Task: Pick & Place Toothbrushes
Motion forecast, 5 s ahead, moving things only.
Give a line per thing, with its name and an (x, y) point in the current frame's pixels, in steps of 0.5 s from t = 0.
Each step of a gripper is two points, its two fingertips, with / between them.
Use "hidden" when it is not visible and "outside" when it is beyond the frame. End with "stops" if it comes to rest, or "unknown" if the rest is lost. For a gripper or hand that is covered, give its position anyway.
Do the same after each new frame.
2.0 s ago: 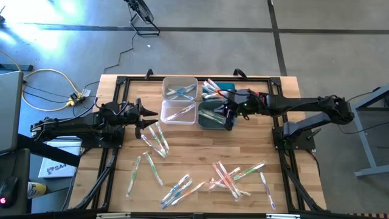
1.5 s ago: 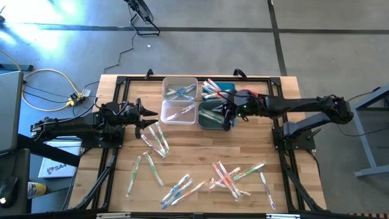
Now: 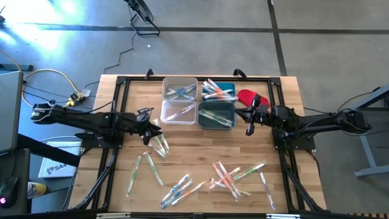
green wrapped toothbrush: (134, 176) (134, 176) (134, 176) (133, 176) (132, 177) (132, 177) (130, 179) (131, 182) (146, 170) (161, 153) (172, 140)
robot's left gripper: (161, 129)/(162, 132) (143, 142)/(147, 146) (135, 155)/(140, 158) (136, 160)/(140, 163) (135, 161)/(140, 164) (136, 163)/(139, 164) (136, 165)/(137, 165) (138, 169)/(138, 170) (154, 154)/(154, 155) (166, 139)/(166, 139) (173, 123)/(173, 123)

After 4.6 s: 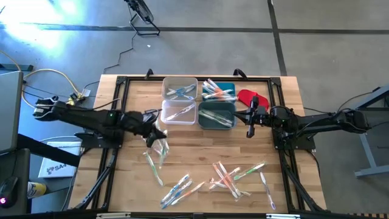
green wrapped toothbrush: (163, 149) (174, 138) (185, 127) (194, 121) (196, 118) stops
robot's left gripper: (166, 135)/(166, 136) (176, 120)/(176, 121) (185, 119)/(185, 120) (195, 120)/(195, 120) (197, 118)/(197, 119) (197, 116)/(197, 117) (197, 116)/(197, 117) (197, 117)/(197, 117) (197, 117)/(197, 118) (197, 113)/(197, 119) (197, 113)/(197, 119)
robot's right gripper: (233, 113)/(233, 113) (234, 113)/(234, 113) (233, 115)/(233, 115) (229, 115)/(229, 115) (224, 121)/(224, 115) (208, 125)/(207, 118) (197, 129)/(196, 123) (196, 127)/(196, 125) stops

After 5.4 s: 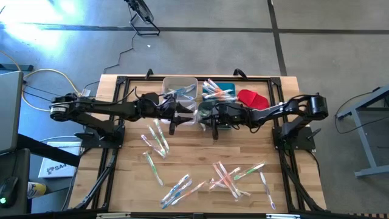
green wrapped toothbrush: (199, 114) (212, 108) (213, 109) (214, 110) (214, 113) stops
robot's left gripper: (193, 113)/(193, 119) (190, 113)/(190, 119) (190, 113)/(190, 119) (190, 114)/(190, 120) (189, 114)/(189, 120) (189, 114)/(189, 120) (190, 114)/(190, 120) (184, 117)/(184, 119) (172, 119)/(172, 119) (170, 127)/(170, 127) (170, 129)/(170, 130)
robot's right gripper: (199, 120)/(199, 120) (213, 107)/(214, 106) (218, 107)/(218, 106) (219, 114)/(219, 113) (217, 114)/(219, 110) (216, 111)/(216, 108) (213, 111)/(213, 108) (209, 117)/(210, 114) (216, 116)/(216, 113) (221, 118)/(222, 114) (221, 119)/(221, 115)

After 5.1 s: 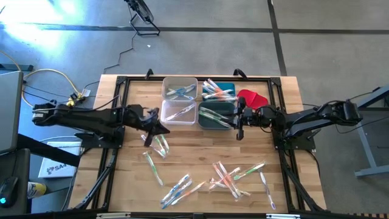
robot's left gripper: (170, 132)/(170, 132) (164, 140)/(164, 140) (159, 141)/(159, 141) (155, 146)/(155, 146) (149, 145)/(149, 145) (150, 141)/(150, 144) (150, 139)/(149, 146) (151, 140)/(150, 147) (150, 141)/(150, 148) (149, 146)/(149, 149) (149, 152)/(148, 152)

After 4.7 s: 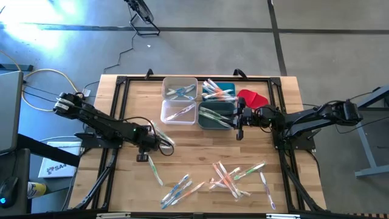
purple wrapped toothbrush: (156, 143) (159, 143) (163, 142) (172, 126) (178, 112) stops
robot's left gripper: (149, 148)/(149, 149) (151, 153)/(151, 153) (160, 148)/(160, 148) (168, 129)/(168, 129) (176, 112)/(176, 112) (177, 110)/(177, 110) (174, 114)/(174, 114) (172, 111)/(173, 114) (172, 110)/(174, 115) (174, 107)/(177, 111) (178, 103)/(181, 107)

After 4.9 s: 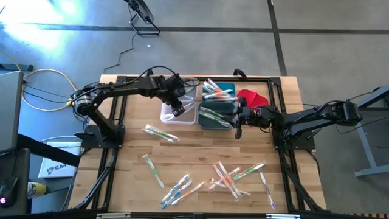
robot's left gripper: (179, 102)/(181, 107) (178, 102)/(181, 107) (178, 103)/(181, 107) (180, 104)/(182, 109) (175, 109)/(177, 114) (168, 119)/(168, 125) (160, 128)/(159, 134) (162, 129)/(162, 135) (165, 128)/(165, 134) (165, 150)/(163, 156) (157, 165)/(155, 172)

